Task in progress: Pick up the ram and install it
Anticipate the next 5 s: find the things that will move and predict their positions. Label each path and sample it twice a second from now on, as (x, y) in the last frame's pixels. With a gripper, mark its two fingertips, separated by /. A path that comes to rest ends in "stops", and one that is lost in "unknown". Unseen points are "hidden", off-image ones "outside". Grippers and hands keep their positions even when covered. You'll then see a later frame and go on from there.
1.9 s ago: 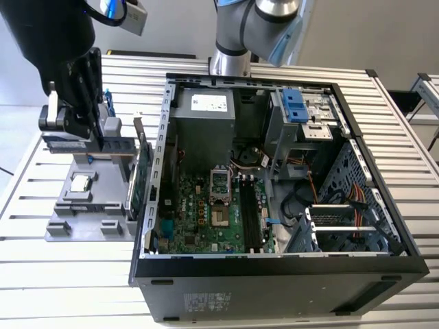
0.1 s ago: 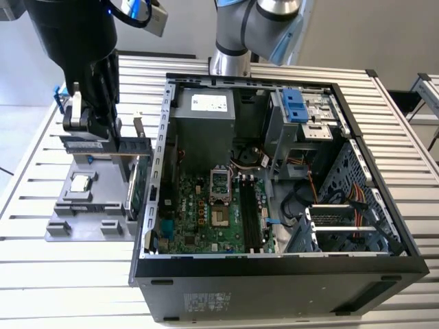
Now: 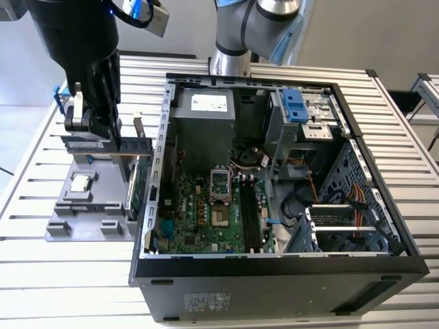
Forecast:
RAM stick: (108, 146) (113, 146) (117, 146) (122, 146) (126, 146) (131, 146) (135, 146) (141, 146) (146, 146) (152, 146) (157, 146)
black robot gripper: (110, 145)/(112, 141) (115, 145)/(118, 141) (120, 145)/(122, 141) (124, 145)/(127, 141) (129, 145)/(132, 141) (134, 145)/(137, 141) (138, 145)/(141, 141) (143, 145)/(146, 141) (149, 145)/(151, 141) (154, 145)/(156, 141) (159, 145)/(161, 141)

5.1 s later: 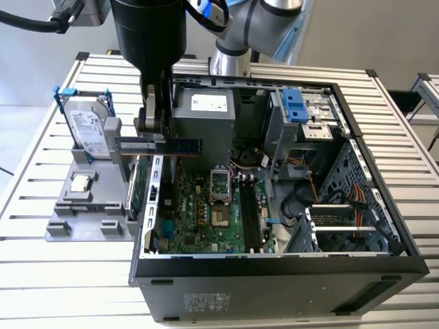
RAM stick: (158, 146) (163, 146) (168, 146) (174, 147) (179, 147) (183, 147) (187, 147) (191, 147) (195, 147) (198, 147) (202, 147)
black robot gripper: (160, 145)/(162, 141) (166, 145)/(167, 141) (171, 145)/(172, 141) (176, 145)/(177, 141) (181, 145)/(182, 141) (186, 145)/(187, 141) (191, 145)/(191, 141) (195, 145)/(196, 141) (200, 145)/(200, 141) (204, 145)/(204, 141) (207, 145)/(208, 141)

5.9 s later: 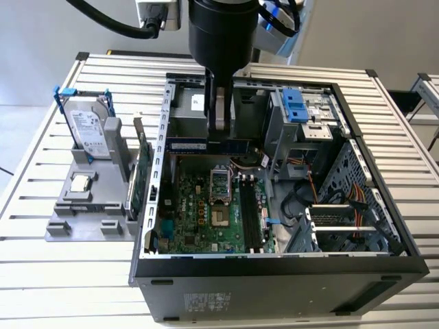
RAM stick: (208, 147) (212, 147) (217, 147) (221, 147) (224, 147) (228, 147) (232, 147) (237, 147) (244, 147) (250, 147) (256, 147)
black robot gripper: (214, 145)/(214, 141) (218, 145)/(218, 141) (224, 145)/(224, 141) (228, 145)/(228, 141) (232, 145)/(232, 141) (235, 145)/(235, 141) (240, 145)/(240, 141) (246, 145)/(246, 141) (253, 145)/(252, 141) (260, 145)/(258, 141) (266, 145)/(265, 141)

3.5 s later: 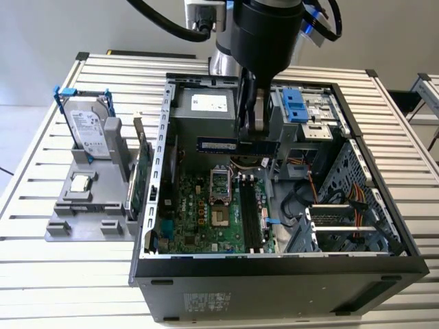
RAM stick: (237, 147) (244, 147) (250, 147) (256, 147) (262, 147) (268, 147) (275, 147) (281, 147) (287, 148) (293, 148) (298, 148)
black robot gripper: (246, 145)/(246, 141) (253, 145)/(252, 141) (260, 145)/(258, 141) (266, 145)/(265, 141) (273, 145)/(272, 141) (279, 145)/(278, 141) (287, 146)/(286, 142) (294, 146)/(292, 142) (301, 146)/(299, 142) (307, 146)/(304, 142) (312, 146)/(309, 142)

